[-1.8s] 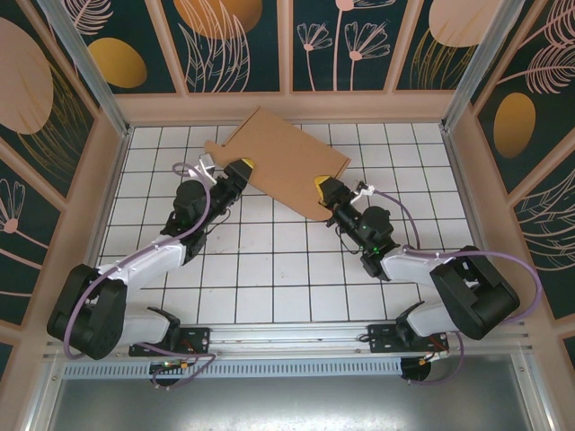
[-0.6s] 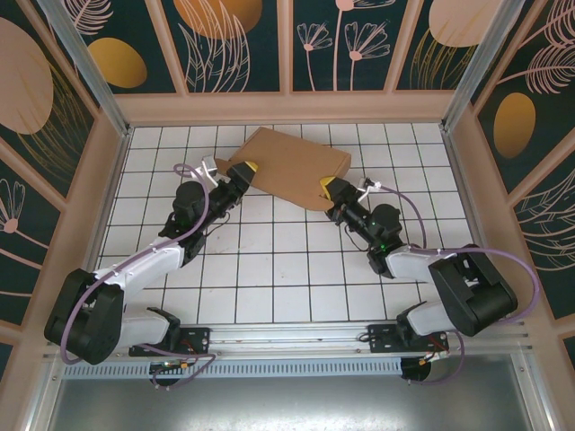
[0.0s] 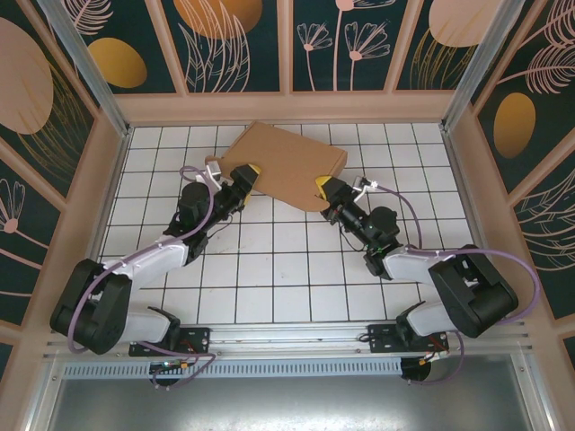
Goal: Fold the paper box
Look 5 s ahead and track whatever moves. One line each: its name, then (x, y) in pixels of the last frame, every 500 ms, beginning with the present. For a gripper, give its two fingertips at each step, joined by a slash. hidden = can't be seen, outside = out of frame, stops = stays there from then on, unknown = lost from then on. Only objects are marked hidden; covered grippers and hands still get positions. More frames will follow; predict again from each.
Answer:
brown cardboard box: (282, 167) (279, 163) (277, 159) (279, 160) (280, 163) (299, 168) (302, 176) (298, 177) (294, 176) (291, 176) (286, 174)
robot's left gripper: (252, 185)/(259, 170) (249, 172)/(252, 160) (249, 166)/(249, 156) (250, 166)/(250, 157) (250, 170)/(252, 159) (245, 186)/(254, 173) (257, 193)/(266, 177) (261, 194)/(269, 177) (261, 187)/(268, 171) stops
robot's right gripper: (318, 179)/(315, 187) (313, 178)/(309, 186) (313, 177)/(308, 186) (325, 171)/(321, 182) (323, 173)/(320, 179) (339, 176)/(342, 180) (332, 187)/(338, 190) (326, 188)/(329, 193) (328, 188)/(327, 196) (326, 184)/(324, 193) (316, 187)/(315, 196)

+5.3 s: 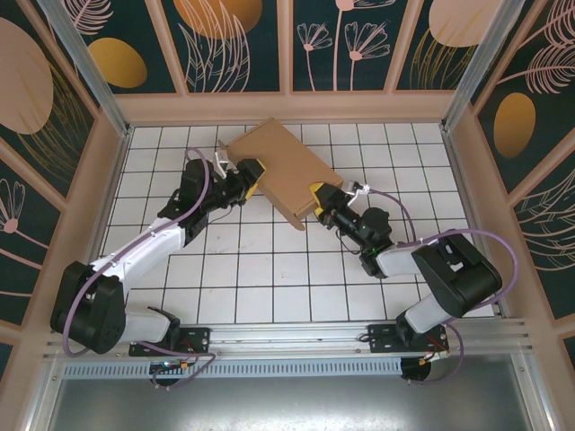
brown cardboard box: (281, 171) (283, 177) (286, 187) (287, 188) (286, 185) (284, 183) (282, 181) (280, 179) (276, 177) (261, 168) (259, 167)
robot's left gripper: (258, 183)/(266, 168) (254, 190)/(265, 176) (224, 190)/(238, 176) (244, 199)/(254, 184) (255, 197)/(263, 180) (254, 187)/(262, 171) (254, 189)/(262, 173) (254, 193)/(264, 177) (258, 193)/(268, 177) (250, 166)/(252, 155) (247, 168)/(247, 159)
robot's right gripper: (311, 186)/(309, 195) (311, 191)/(312, 199) (318, 201)/(322, 205) (320, 199)/(324, 203) (317, 197)/(320, 202) (311, 192)/(311, 200) (310, 192)/(311, 200) (309, 193)/(309, 200) (309, 192)/(309, 199) (295, 182)/(291, 191) (292, 187)/(290, 194)

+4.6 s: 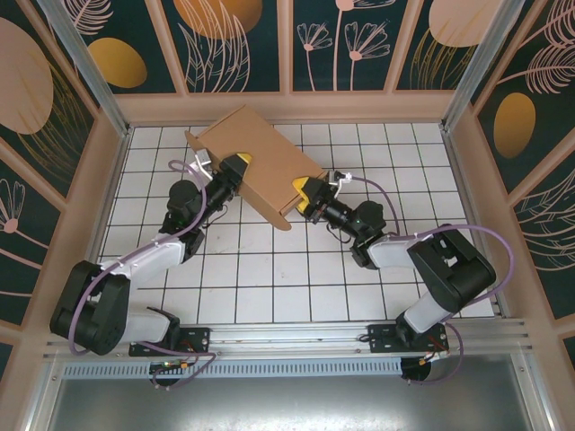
robot's left gripper: (249, 166)/(250, 157) (247, 168)/(247, 159) (254, 171)/(255, 163) (248, 176)/(249, 167) (241, 176)/(242, 167) stops
robot's right gripper: (294, 182)/(290, 191) (294, 189)/(293, 195) (302, 206)/(308, 203) (296, 195)/(298, 200) (312, 196)/(314, 202) (311, 206)/(311, 206) (300, 205)/(302, 204) (293, 238)/(304, 216) (287, 243)/(304, 216) (287, 238)/(305, 212) (284, 238)/(306, 209)

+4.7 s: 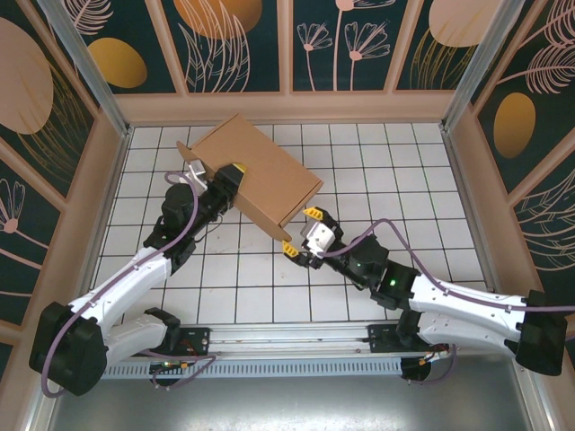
brown cardboard box: (252, 175) (251, 173) (250, 172) (249, 170) (245, 171) (240, 171) (239, 168) (240, 168) (241, 168) (251, 164) (294, 162)
robot's left gripper: (242, 178)/(244, 168) (240, 177)/(242, 166) (241, 177)/(242, 166) (240, 175)/(241, 165) (238, 177)/(238, 167) (232, 178)/(232, 168) (232, 174)/(231, 164) (235, 174)/(235, 164) (233, 174)/(232, 164) (232, 177)/(233, 164) (211, 188)/(230, 180)
robot's right gripper: (285, 240)/(303, 213) (285, 232)/(309, 205) (287, 227)/(312, 201) (283, 221)/(309, 196) (299, 219)/(323, 196) (313, 198)/(329, 198) (297, 190)/(298, 201) (286, 180)/(287, 189) (277, 176)/(278, 186) (285, 173)/(285, 181) (339, 161)/(340, 168)

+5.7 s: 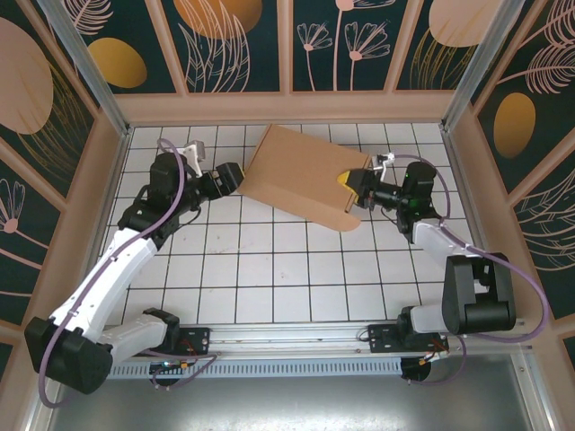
brown cardboard box: (303, 177) (290, 216) (288, 198) (293, 191) (291, 193) (290, 194) (288, 196) (282, 198) (280, 195) (287, 229) (290, 232)
robot's left gripper: (217, 177)/(239, 169) (219, 184)/(244, 185) (272, 212)/(281, 245) (274, 208)/(271, 230) (260, 202)/(262, 222) (274, 199)/(273, 218) (281, 195)/(279, 209) (274, 198)/(273, 209) (271, 190)/(271, 207) (283, 217)/(282, 237) (290, 228)/(290, 248)
robot's right gripper: (338, 179)/(340, 186) (323, 214)/(324, 224) (326, 200)/(324, 210) (330, 198)/(327, 209) (332, 200)/(328, 210) (329, 201)/(325, 212) (330, 201)/(326, 211) (332, 198)/(325, 215) (358, 184)/(375, 198) (363, 171)/(378, 180) (318, 192)/(322, 194)

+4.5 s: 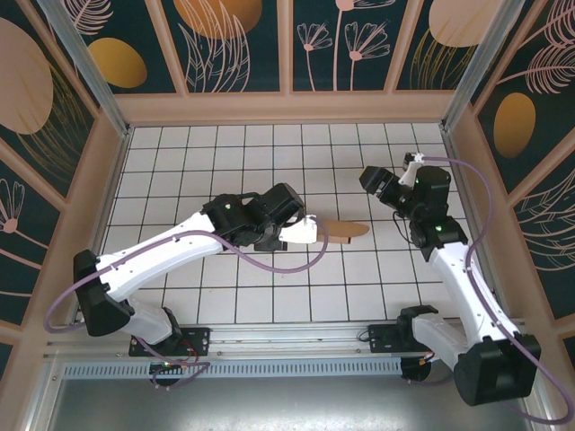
brown cardboard box: (287, 229) (290, 232) (293, 234) (296, 237) (302, 239) (306, 243) stops
robot's left gripper: (283, 217)/(282, 237) (290, 228)/(290, 248) (292, 220)/(294, 244) (289, 207)/(293, 239) (279, 195)/(288, 232) (290, 199)/(297, 234) (290, 198)/(298, 234) (267, 170)/(288, 203) (223, 164)/(257, 188) (218, 172)/(251, 195) (216, 176)/(245, 195)
robot's right gripper: (363, 171)/(378, 180) (318, 191)/(323, 193) (305, 202)/(312, 203) (307, 190)/(318, 191) (314, 177)/(328, 175) (312, 198)/(327, 197) (335, 193)/(353, 196) (334, 168)/(351, 164) (300, 222)/(312, 189) (294, 255)/(301, 224) (297, 251)/(300, 224)

